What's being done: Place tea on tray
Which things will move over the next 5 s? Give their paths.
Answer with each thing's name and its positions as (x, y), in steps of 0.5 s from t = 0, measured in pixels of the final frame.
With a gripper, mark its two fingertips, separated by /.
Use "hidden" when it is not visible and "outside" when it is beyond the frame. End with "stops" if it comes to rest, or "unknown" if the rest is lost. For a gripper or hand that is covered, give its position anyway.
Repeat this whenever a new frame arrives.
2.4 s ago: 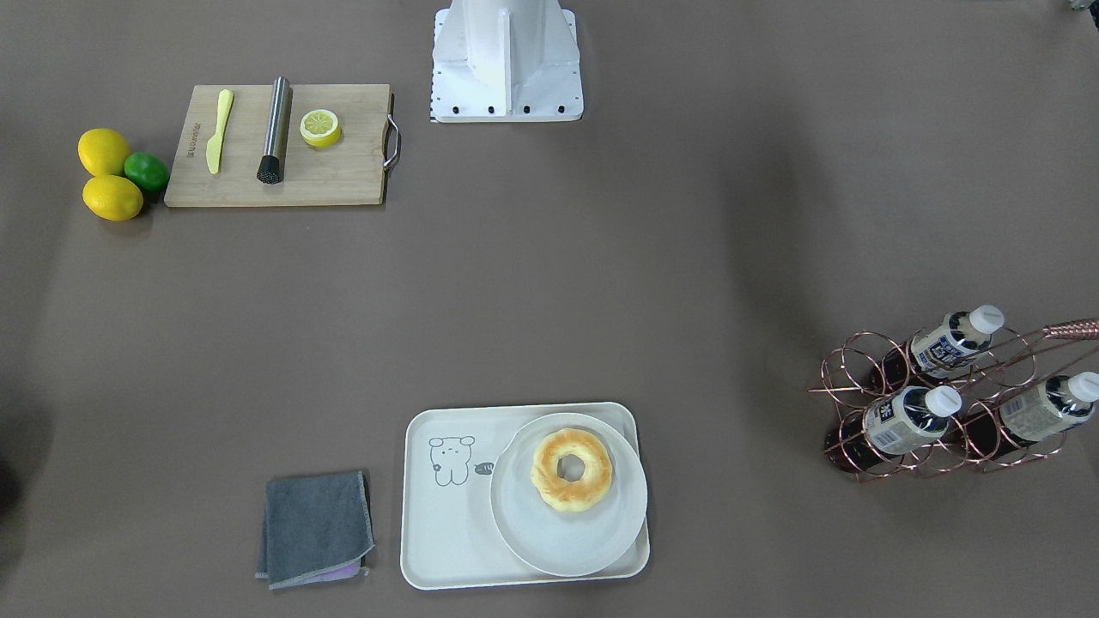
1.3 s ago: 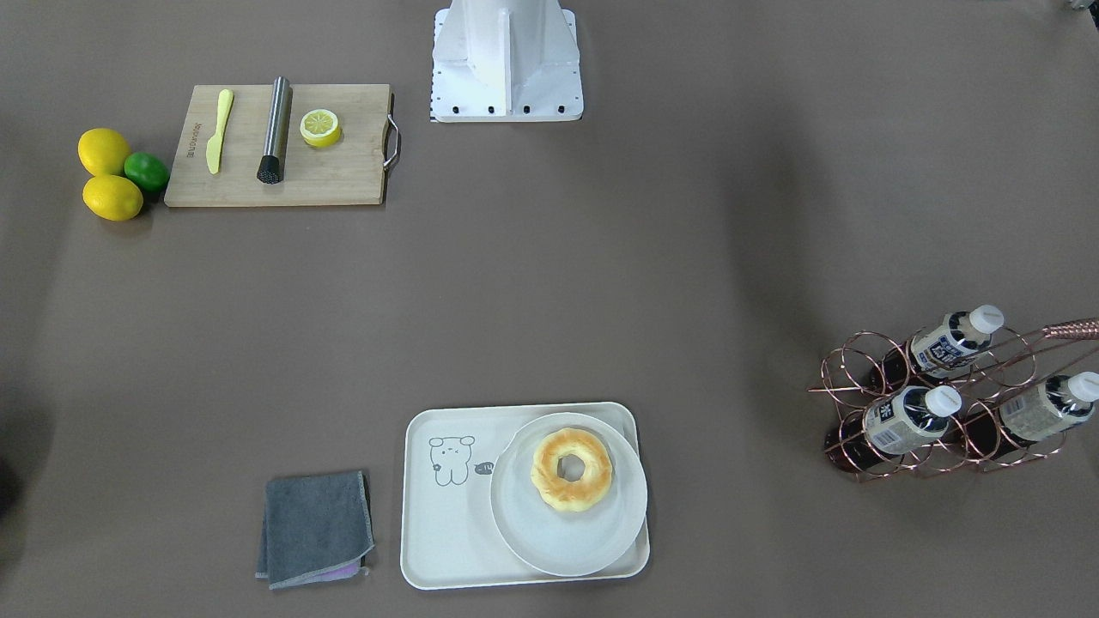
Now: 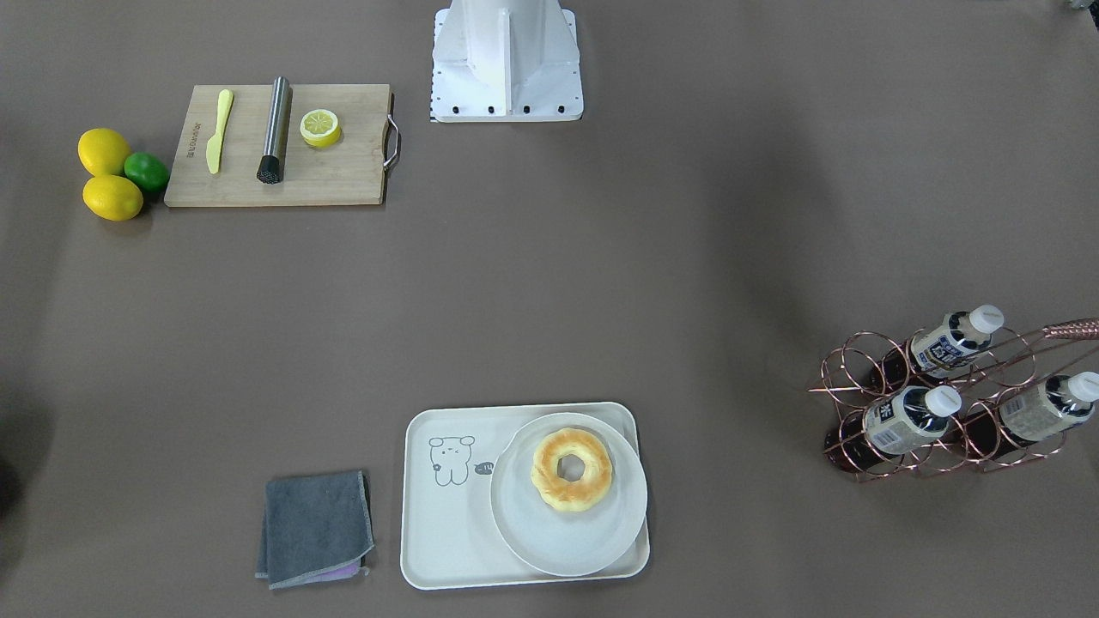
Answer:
robot's left gripper: outside outside outside/(1052, 197) (1066, 242)/(1002, 228) (1030, 267)/(965, 260) (1016, 296)/(945, 290) (1014, 309)/(943, 303) (1008, 319)/(942, 313) (998, 323)/(947, 316) stops

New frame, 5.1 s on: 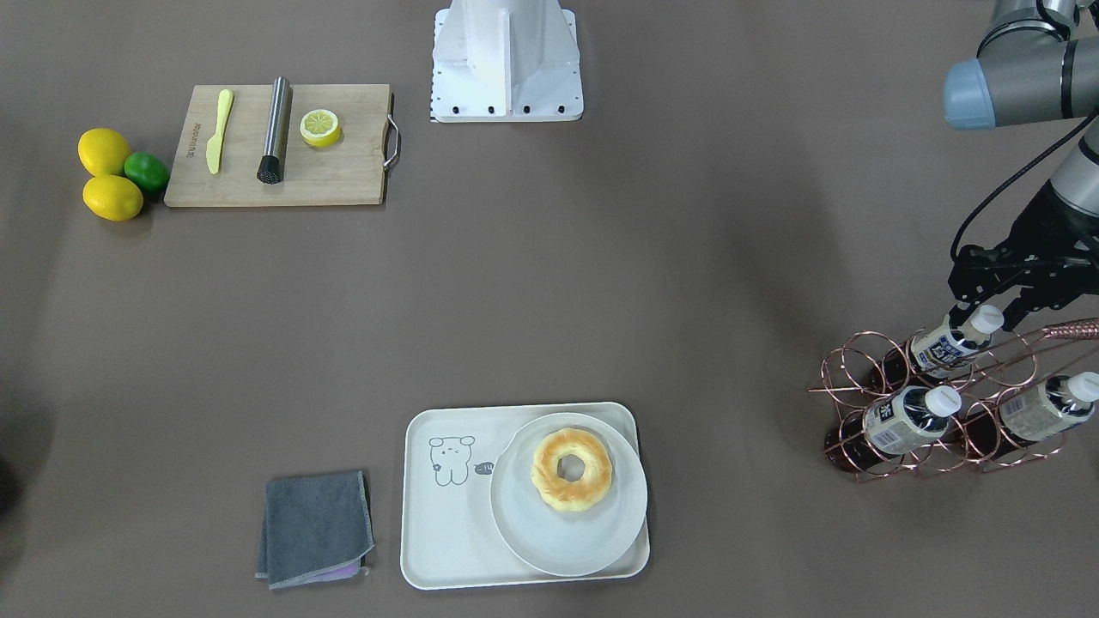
tea bottle with white cap: (932, 350) (936, 349) (962, 337) (1000, 319) (964, 291) (840, 256) (703, 229) (585, 210) (511, 204) stops
tea bottle with white cap: (891, 427) (891, 427) (895, 435) (902, 446) stops
tea bottle with white cap: (1023, 417) (1023, 417) (1021, 411) (1018, 401) (1014, 394) stops
robot's left gripper: (1004, 327)/(954, 321) (997, 327)/(971, 323) (1011, 322)/(983, 318) outside/(1065, 294) (1059, 251)/(1024, 248) (904, 210)/(873, 209) (729, 193)/(699, 194) (587, 174)/(560, 176) (529, 169)/(504, 170) stops

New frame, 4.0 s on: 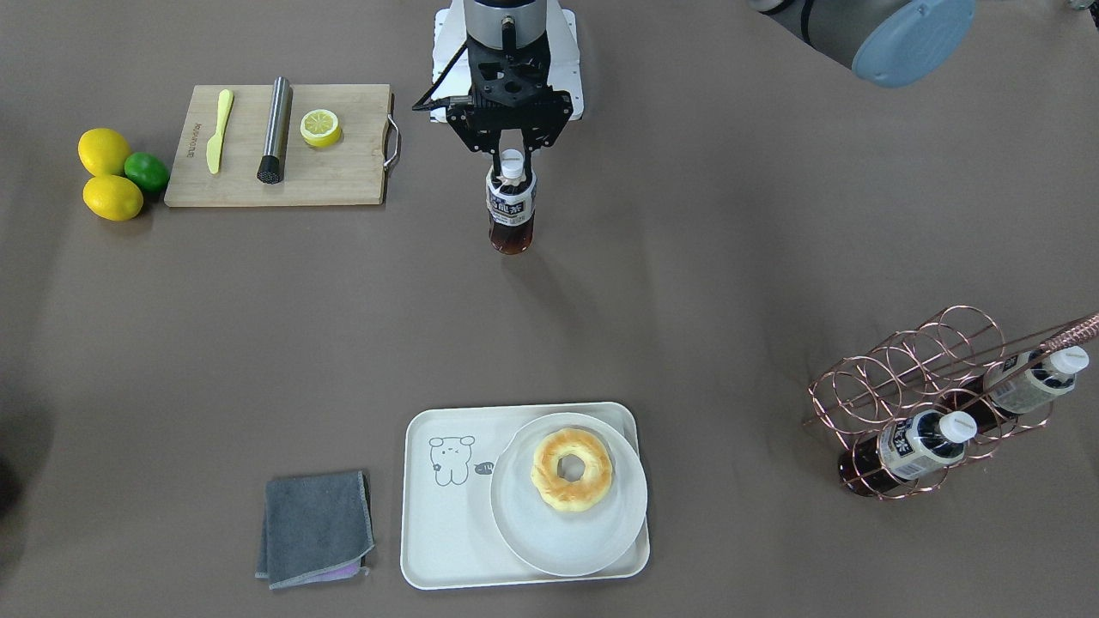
robot's left gripper: (528, 169)/(503, 171) (523, 172)/(499, 173) (528, 175)/(504, 176) (548, 165)/(481, 166) (615, 172)/(541, 169) (781, 203)/(701, 200) (851, 204)/(770, 205) (986, 201)/(897, 201) outside outside outside
robot's right gripper: outside outside outside outside outside outside outside outside outside (189, 239)/(100, 251) (354, 207)/(271, 215)

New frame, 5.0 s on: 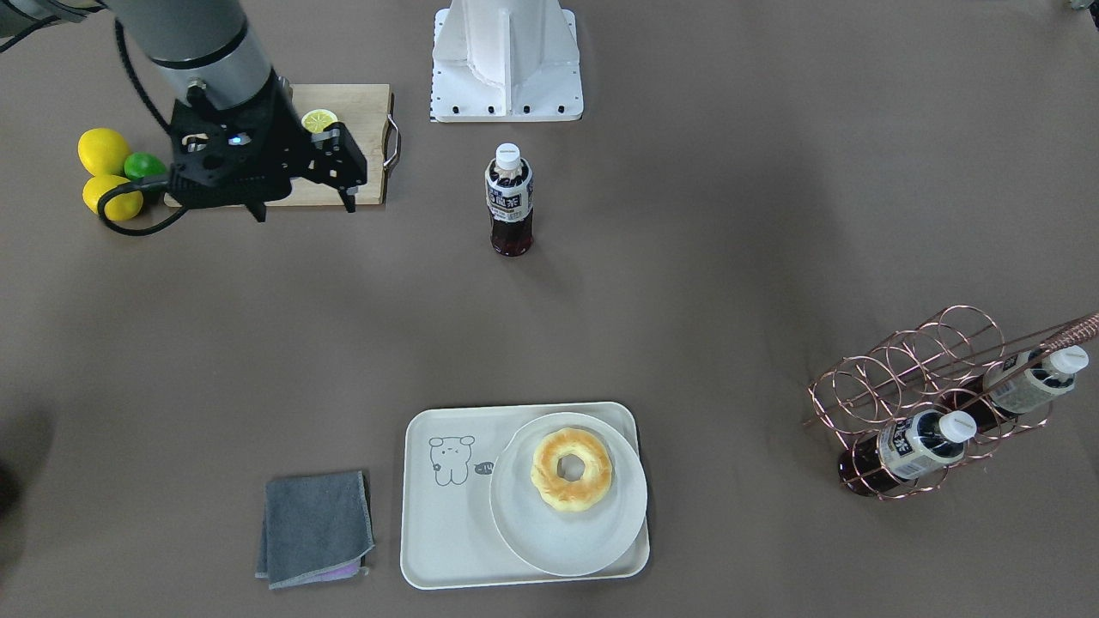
tea bottle with white cap: (510, 203) (510, 203) (510, 203) (510, 203) (510, 203) (509, 203) (509, 203) (508, 203) (508, 204) (499, 218) (477, 252)
robot's right gripper: (344, 209)/(261, 218) (465, 167)/(389, 173) (521, 156)/(450, 159) (529, 161)/(459, 164) (536, 162)/(468, 164) (535, 160)/(470, 163) (527, 164)/(478, 165) (517, 170)/(488, 171) (516, 171)/(493, 171) (514, 176)/(490, 176) (489, 204)/(463, 204)

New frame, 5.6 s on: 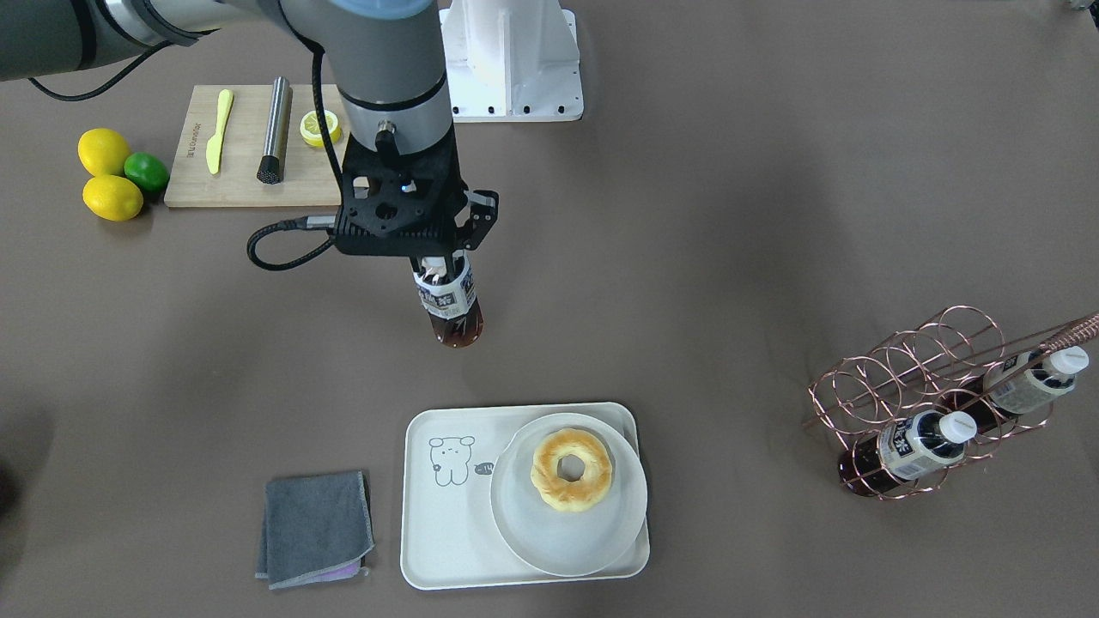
tea bottle with white cap: (448, 295) (443, 361) (442, 405) (441, 448) (440, 480) stops
robot's right gripper: (444, 300)/(415, 299) (423, 403)/(394, 401) (422, 443)/(392, 441) (425, 473)/(396, 471) (429, 474)/(400, 472) (451, 470)/(382, 468) (463, 405)/(369, 401) (358, 261)/(260, 251) (129, 222)/(21, 216) outside outside

